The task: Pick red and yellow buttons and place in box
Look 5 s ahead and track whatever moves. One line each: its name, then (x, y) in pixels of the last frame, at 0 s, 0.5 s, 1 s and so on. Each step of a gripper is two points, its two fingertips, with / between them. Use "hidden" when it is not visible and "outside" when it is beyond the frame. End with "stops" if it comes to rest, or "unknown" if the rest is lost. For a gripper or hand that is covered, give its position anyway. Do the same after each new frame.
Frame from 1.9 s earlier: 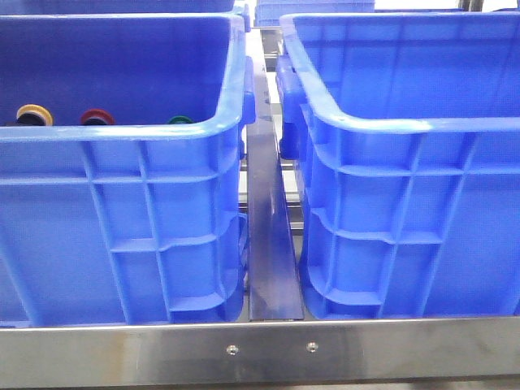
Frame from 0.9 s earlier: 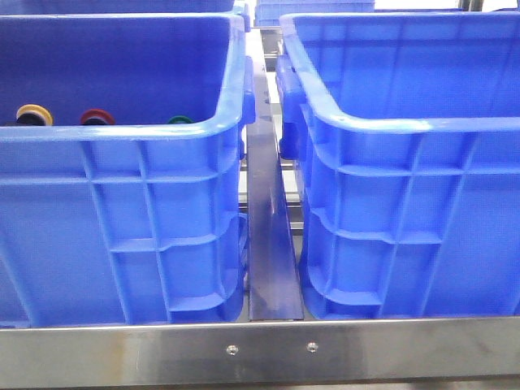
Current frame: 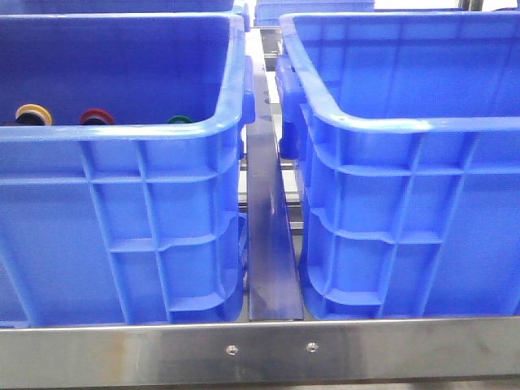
red push button: (96, 124) (96, 124) (96, 124) (96, 124) (96, 124) (96, 124) hidden (90, 94) (106, 6) hidden hidden
left gripper: outside outside (57, 85)/(123, 81) (63, 122)/(128, 119) (67, 146)/(130, 143) (69, 148)/(129, 145) (78, 147)/(115, 145) (71, 107)/(106, 106) (86, 7)/(121, 5) outside outside

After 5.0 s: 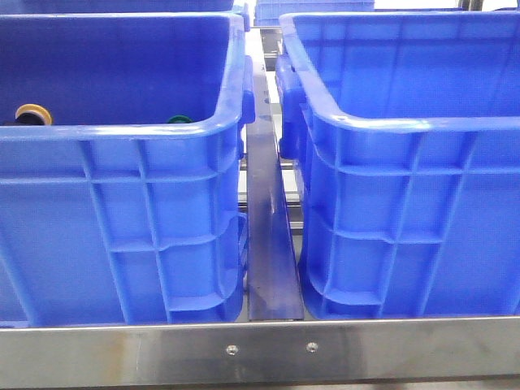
red push button: hidden hidden hidden hidden hidden hidden hidden (376, 2) (395, 46) (414, 91) hidden

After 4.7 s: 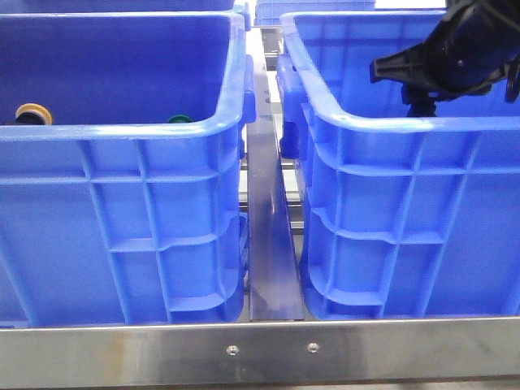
left gripper: outside outside outside outside outside outside outside outside (0, 85)/(46, 82) (0, 126)/(54, 122) (2, 138)/(46, 134)
right gripper: (407, 101)/(440, 99) (398, 113)/(449, 112) (390, 124)/(457, 122) outside outside outside outside outside outside outside outside

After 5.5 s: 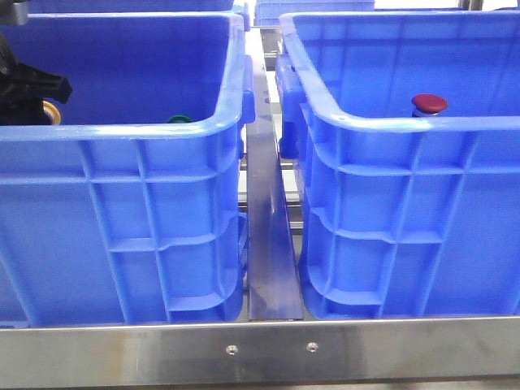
yellow push button: (36, 122) (21, 64) (150, 2) hidden hidden hidden hidden (262, 2) (312, 8) (403, 8) (446, 45)
left gripper: (4, 145)/(37, 141) (0, 80)/(24, 76) outside outside outside outside outside outside outside outside outside

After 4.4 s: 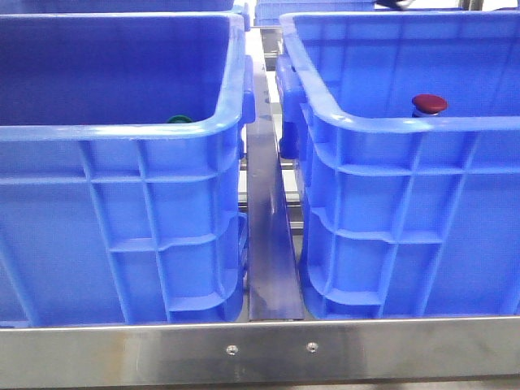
yellow push button: (394, 0) (437, 38) (480, 76) (499, 106) (506, 110) (505, 114) hidden (509, 110) stops
right gripper: outside outside outside (487, 89)/(518, 89) (493, 97)/(518, 97) (487, 109)/(518, 109) (489, 105)/(518, 105) (500, 85)/(518, 85) outside outside outside

